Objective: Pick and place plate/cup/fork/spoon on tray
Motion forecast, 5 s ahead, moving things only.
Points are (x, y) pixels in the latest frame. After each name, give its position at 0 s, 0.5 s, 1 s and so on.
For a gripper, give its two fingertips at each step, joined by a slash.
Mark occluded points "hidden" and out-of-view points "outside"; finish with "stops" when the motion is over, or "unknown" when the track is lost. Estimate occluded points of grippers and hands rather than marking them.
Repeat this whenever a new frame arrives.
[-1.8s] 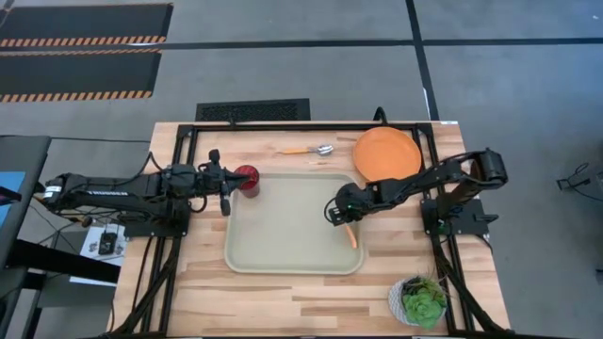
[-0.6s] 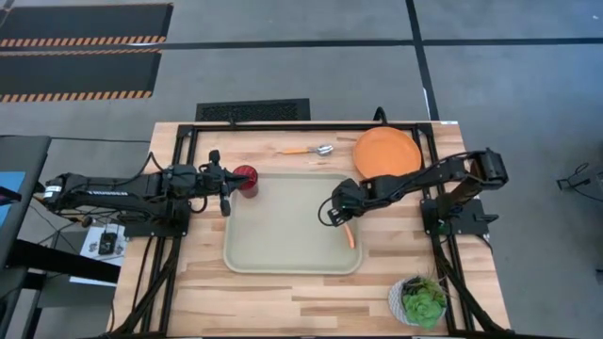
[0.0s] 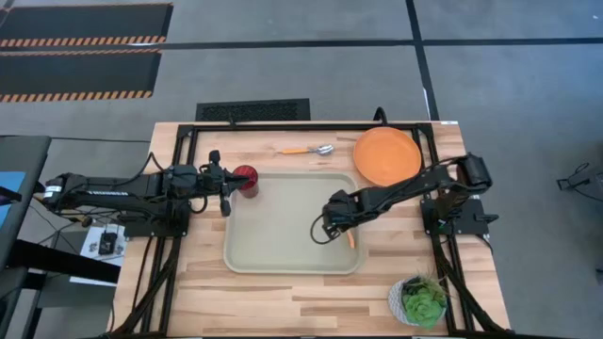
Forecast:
robot's right gripper: (339, 223)/(345, 219) (343, 217)/(343, 216) (346, 214)/(347, 213) (340, 206)/(346, 202) (336, 198)/(340, 195) (335, 199)/(338, 197) (331, 197)/(332, 196) (340, 198)/(340, 198) (338, 201)/(339, 201) (338, 201)/(344, 199) (340, 216)/(344, 214)

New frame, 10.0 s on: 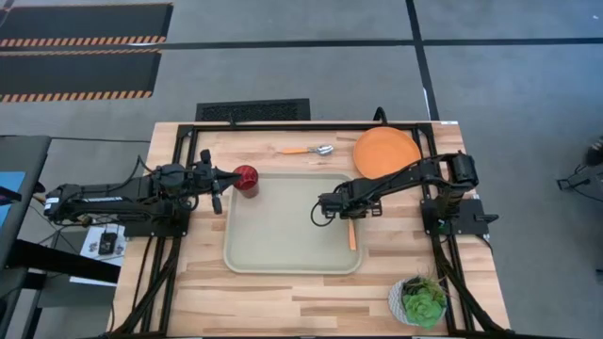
orange plate: (387, 156) (387, 156) (387, 156) (387, 156) (387, 156) (387, 156) (383, 153) (360, 157) (319, 180) (290, 210) (281, 220)
robot's right gripper: (347, 214)/(354, 213) (347, 211)/(357, 210) (358, 187)/(360, 186) (364, 184)/(366, 183) (371, 183)/(378, 175) (371, 184)/(375, 179) (372, 175)/(373, 174) (356, 174)/(357, 173) (307, 224)/(307, 222) (285, 251)/(285, 250) (291, 251)/(291, 249)

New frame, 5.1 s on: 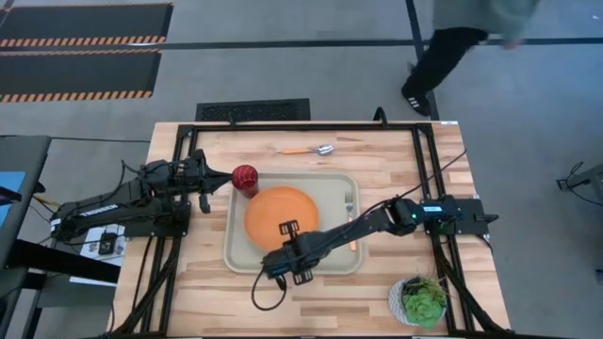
robot's right gripper: (291, 252)/(291, 250) (291, 255)/(290, 253) (291, 257)/(290, 254) (292, 261)/(290, 252) (292, 257)/(291, 253) (293, 232)/(293, 231) (325, 165)/(325, 164) (328, 148)/(336, 147) (325, 149)/(332, 149) (325, 150)/(329, 150) (322, 148)/(323, 148)

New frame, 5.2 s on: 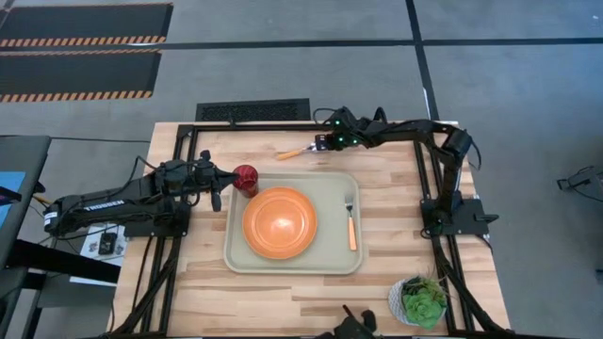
spoon with orange handle: (301, 151) (329, 140) (337, 175) (338, 212) (333, 218) (336, 221) (336, 218) (343, 217) (337, 216) stops
robot's right gripper: (322, 144)/(322, 144) (349, 122)/(349, 122) (352, 158)/(352, 158) (338, 190)/(338, 190) (333, 193)/(333, 193) (336, 194)/(336, 194) (332, 194)/(332, 193) stops

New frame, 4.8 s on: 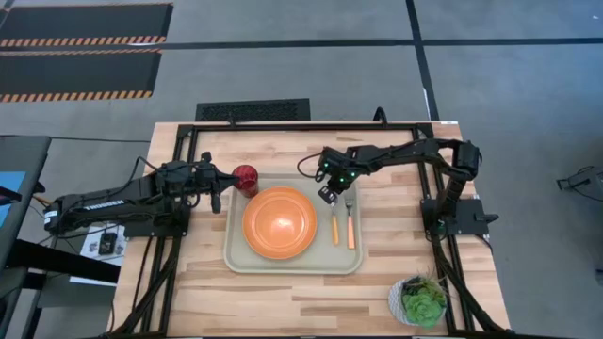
robot's right gripper: (330, 189)/(330, 189) (330, 194)/(330, 194) (331, 194)/(333, 191) (329, 194)/(335, 189) (329, 194)/(337, 185) (335, 219)/(340, 215) (332, 217)/(338, 214) (331, 217)/(336, 214) (338, 216)/(345, 213) (335, 217)/(342, 215) (336, 219)/(340, 218)

